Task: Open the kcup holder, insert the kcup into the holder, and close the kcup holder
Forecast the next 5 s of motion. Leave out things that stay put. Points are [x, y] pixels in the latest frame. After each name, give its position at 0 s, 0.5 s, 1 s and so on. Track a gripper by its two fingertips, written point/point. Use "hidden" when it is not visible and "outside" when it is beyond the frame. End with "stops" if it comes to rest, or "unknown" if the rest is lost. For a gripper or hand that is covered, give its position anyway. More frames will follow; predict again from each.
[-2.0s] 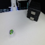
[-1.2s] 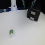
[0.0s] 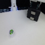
black k-cup holder drawer with silver handle: [34, 10] [34, 10] [34, 10] [35, 10] [35, 10] [34, 11] [34, 13] [33, 14] [33, 16] [32, 17] [32, 17]
robot gripper with teal finger pads: [31, 7]/[37, 9] [31, 9]/[36, 11] [31, 12]/[36, 14] [31, 13]/[35, 15] [31, 14]/[35, 15] [30, 15]/[35, 17] [30, 18]/[34, 20] [29, 20]/[34, 22] [28, 22]/[33, 25] [26, 22]/[33, 27] [22, 23]/[29, 30]

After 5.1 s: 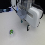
robot gripper with teal finger pads: [22, 23]/[28, 31] [18, 23]/[21, 33] [15, 25]/[16, 35] [12, 26]/[12, 36] [11, 28]/[11, 37] [11, 29]/[11, 39] [11, 30]/[10, 39] [11, 27]/[10, 36] [11, 29]/[11, 38] [11, 30]/[11, 37] [11, 30]/[11, 37]

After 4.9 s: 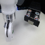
white k-cup with green lid: [12, 33] [12, 33] [12, 33] [14, 27] [19, 20] [25, 13] [30, 9] [34, 8] [35, 8] [35, 10] [34, 11]
robot gripper with teal finger pads: [11, 30]/[11, 37] [11, 30]/[11, 37] [11, 30]/[11, 36] [14, 24]/[15, 29] [18, 17]/[20, 21] [24, 10]/[27, 13] [29, 6]/[32, 9] [32, 6]/[36, 7] [34, 6]/[38, 7] [34, 8]/[38, 9] [33, 10]/[37, 11]

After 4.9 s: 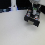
white k-cup with green lid: [35, 11] [34, 12] [34, 11] [34, 12] [33, 14] [33, 14] [33, 15] [33, 15] [33, 15] hidden hidden
robot gripper with teal finger pads: [33, 10]/[37, 11] [33, 10]/[37, 11] [33, 9]/[37, 10] [32, 11]/[36, 12] [31, 13]/[35, 14] [31, 13]/[36, 14] [31, 12]/[38, 14] [31, 11]/[39, 14] [29, 15]/[38, 18] [29, 20]/[38, 25] [29, 21]/[37, 25]

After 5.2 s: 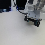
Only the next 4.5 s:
black k-cup holder drawer with silver handle: [33, 17] [33, 15] [33, 14] [34, 12] [34, 11] [34, 10] stops
robot gripper with teal finger pads: [29, 22]/[36, 25] [29, 22]/[36, 23] [31, 20]/[38, 21] [33, 18]/[39, 18] [35, 15]/[40, 15] [35, 14]/[41, 14] [36, 14]/[42, 14] [37, 13]/[42, 13] [38, 13]/[43, 13] [38, 13]/[43, 13]

